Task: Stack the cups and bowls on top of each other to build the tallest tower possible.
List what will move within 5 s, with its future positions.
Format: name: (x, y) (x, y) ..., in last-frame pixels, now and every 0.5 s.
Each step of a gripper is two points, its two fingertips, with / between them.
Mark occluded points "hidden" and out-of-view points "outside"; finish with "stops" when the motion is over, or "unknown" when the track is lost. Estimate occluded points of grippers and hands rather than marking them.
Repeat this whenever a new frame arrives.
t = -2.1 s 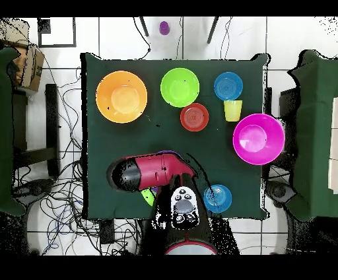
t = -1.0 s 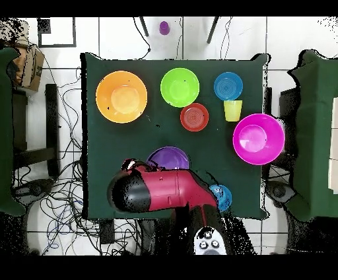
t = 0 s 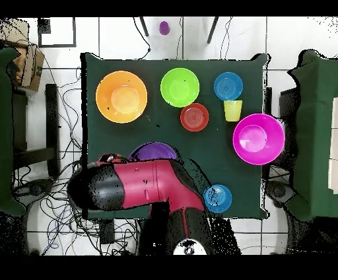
purple bowl: (153, 166) (145, 139) (144, 129) (147, 124) (146, 120) (148, 117) (154, 111) (170, 106) (186, 105) (186, 102) (184, 96)
gripper: (131, 158)/(131, 158) (122, 131)/(122, 131) (123, 119)/(123, 119) (126, 114)/(126, 114) (127, 112)/(127, 112) (129, 108)/(129, 108) (135, 97)/(135, 97) (156, 88)/(156, 88) (172, 87)/(172, 87) (171, 84)/(171, 84) (169, 76)/(169, 76)

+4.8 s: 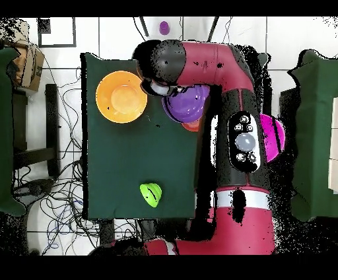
purple bowl: (185, 100) (183, 92) (181, 92) (181, 92) (181, 92) (181, 92) (178, 91) stops
gripper: (171, 81)/(171, 81) (168, 72)/(168, 72) (166, 74)/(166, 74) (166, 74)/(166, 74) (166, 74)/(166, 74) (167, 74)/(167, 74) (161, 71)/(172, 77) (161, 71)/(172, 77) (161, 71)/(171, 76) (147, 69)/(159, 74) (122, 68)/(134, 72)

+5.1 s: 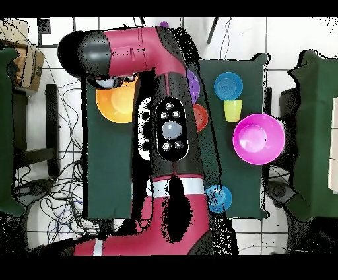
gripper: (121, 67)/(134, 71) (128, 67)/(141, 71) (149, 75)/(161, 80) (156, 82)/(168, 87) (142, 86)/(154, 89) (138, 86)/(150, 90) (151, 84)/(162, 88) (154, 88)/(165, 92) (153, 95)/(164, 99) (153, 93)/(163, 96) (154, 89)/(165, 93)

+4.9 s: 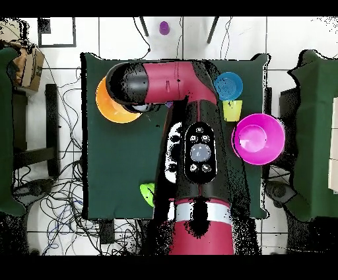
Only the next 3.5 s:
gripper: (154, 90)/(165, 94) (154, 83)/(166, 87) (144, 75)/(156, 79) (138, 71)/(150, 75) (140, 70)/(152, 75) (145, 74)/(157, 78) (150, 77)/(161, 81) (149, 80)/(160, 84)

